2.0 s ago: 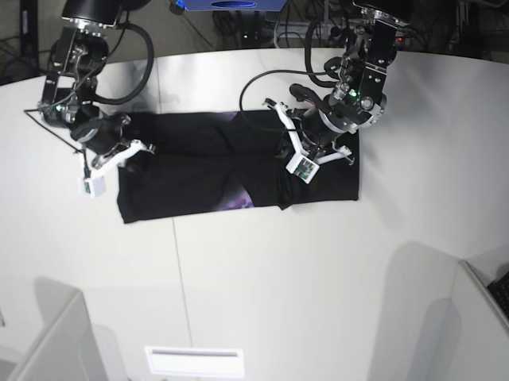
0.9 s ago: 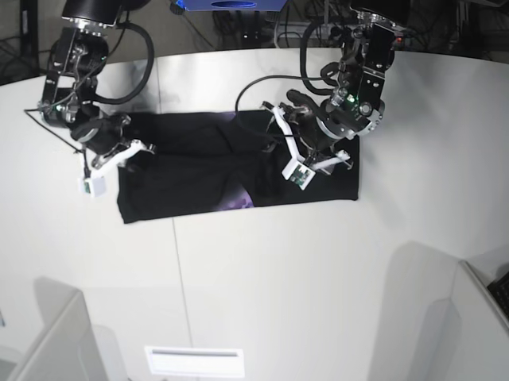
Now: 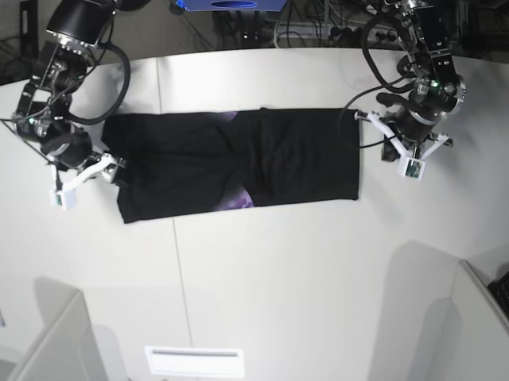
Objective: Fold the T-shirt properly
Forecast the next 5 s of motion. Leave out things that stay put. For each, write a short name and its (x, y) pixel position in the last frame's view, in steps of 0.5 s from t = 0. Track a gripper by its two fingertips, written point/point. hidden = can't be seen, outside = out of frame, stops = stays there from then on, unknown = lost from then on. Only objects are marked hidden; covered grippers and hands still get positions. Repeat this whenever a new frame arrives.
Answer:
black T-shirt with sun print: (237, 161) (237, 161) (238, 160) (239, 159) (244, 159) (255, 160) (266, 162) (279, 162) (288, 162) (291, 162) (293, 162)
robot's left gripper: (382, 160)/(382, 160) (415, 138)/(415, 138) (396, 136)/(396, 136) (366, 151)/(366, 151) (374, 151)/(374, 151) (376, 152)/(376, 152) (355, 153)/(355, 153) (354, 146)/(354, 146) (353, 140)/(353, 140) (354, 127)/(354, 127) (406, 119)/(406, 119)
robot's right gripper: (126, 189)/(101, 180) (124, 189)/(105, 176) (159, 173)/(137, 165) (156, 166)/(143, 161) (152, 176)/(150, 175) (174, 192)/(171, 192) (237, 195)/(234, 194) (284, 191)/(281, 191) (296, 190)/(294, 190) (305, 185)/(302, 185) (307, 187)/(305, 187)

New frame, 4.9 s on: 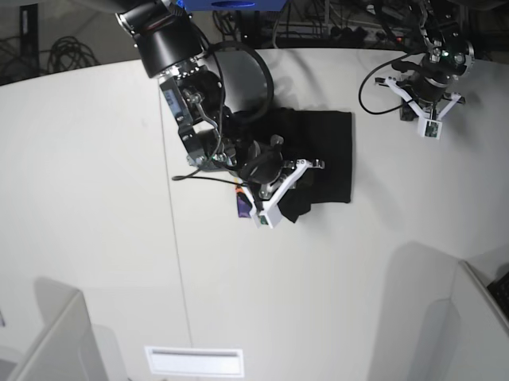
robot's left gripper: (402, 120)/(402, 120) (406, 119)/(406, 119) (407, 119)/(407, 119) (407, 119)/(407, 119) (406, 115)/(406, 115) (415, 115)/(415, 115) (440, 115)/(440, 115) (444, 114)/(444, 114) (424, 140)/(424, 140) (386, 171)/(346, 171) (357, 167)/(329, 171)
robot's right gripper: (307, 188)/(305, 187) (307, 189)/(304, 189) (318, 177)/(315, 177) (311, 191)/(308, 190) (308, 185)/(305, 185) (323, 188)/(295, 186) (356, 181)/(327, 186) (397, 158)/(369, 174) (275, 201)/(275, 201) (209, 198)/(209, 198) (186, 196)/(186, 196)

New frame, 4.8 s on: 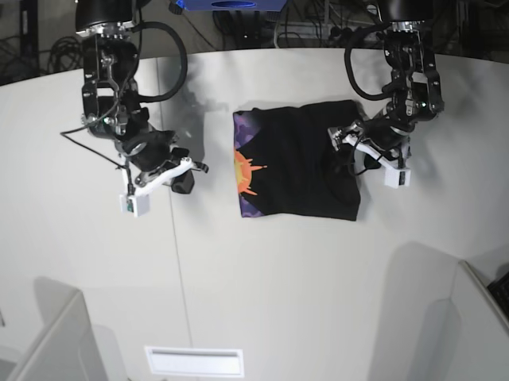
black T-shirt with sun print: (298, 161) (297, 157) (296, 153) (283, 148) (262, 142) (257, 137) (257, 136) (250, 140) stops
robot's left gripper: (362, 169)/(324, 172) (344, 163)/(334, 165) (346, 162)/(342, 161) (320, 175)/(316, 172) (281, 180)/(279, 175) (270, 182)/(270, 176) (242, 178)/(242, 173) (245, 180)/(246, 175) (246, 212)/(247, 175) (283, 263)/(263, 228) (341, 207)/(341, 207)
robot's right gripper: (187, 196)/(187, 196) (186, 198)/(186, 198) (146, 200)/(146, 200) (120, 167)/(120, 167) (122, 145)/(122, 145) (136, 137)/(136, 137) (134, 138)/(134, 138) (134, 144)/(134, 144) (134, 142)/(134, 142) (129, 147)/(129, 147) (100, 142)/(100, 142)

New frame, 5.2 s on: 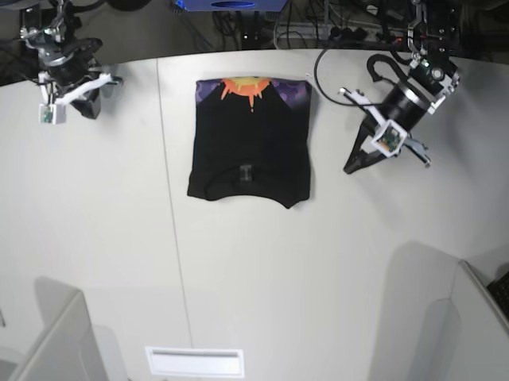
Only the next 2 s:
robot's left gripper: (348, 175)/(348, 175) (358, 93)/(358, 93) (370, 7)/(370, 7) outside (323, 6)/(323, 6)
robot's right gripper: (93, 124)/(93, 124) (102, 74)/(102, 74) (101, 21)/(101, 21) outside outside

